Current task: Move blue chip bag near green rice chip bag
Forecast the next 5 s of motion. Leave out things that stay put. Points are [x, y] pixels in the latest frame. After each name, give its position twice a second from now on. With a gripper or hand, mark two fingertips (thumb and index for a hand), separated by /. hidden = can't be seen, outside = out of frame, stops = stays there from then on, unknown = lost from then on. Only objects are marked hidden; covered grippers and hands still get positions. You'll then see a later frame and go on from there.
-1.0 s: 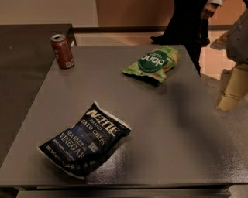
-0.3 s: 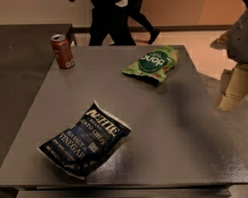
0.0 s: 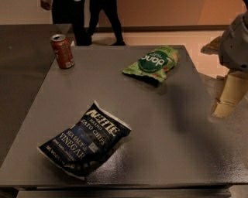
blue chip bag: [85, 140] [85, 140] [85, 140] [85, 140] [85, 140] [85, 140] [85, 140] [85, 139] [86, 137] [88, 118] [93, 97]
robot gripper: [215, 119]/[201, 51] [198, 139]/[176, 64] [175, 160]/[145, 80] [151, 172]/[120, 90] [123, 176]/[95, 98] [109, 175]/[85, 107] [102, 171]/[81, 115] [99, 162]/[83, 122] [94, 146]/[88, 130] [94, 125]/[90, 112] [98, 103]/[93, 91]
human hand: [42, 7]/[46, 10] [18, 17]/[27, 22] outside outside outside outside outside outside outside outside outside

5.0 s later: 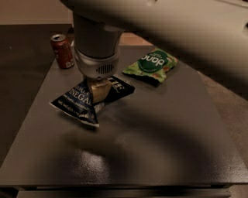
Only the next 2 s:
blue chip bag: [93, 97] [101, 81] [110, 70] [116, 64] [120, 59]
robot gripper: [98, 103]/[93, 91] [106, 86]/[102, 75] [114, 75]/[110, 65] [119, 69]/[115, 59] [123, 64]/[119, 55]

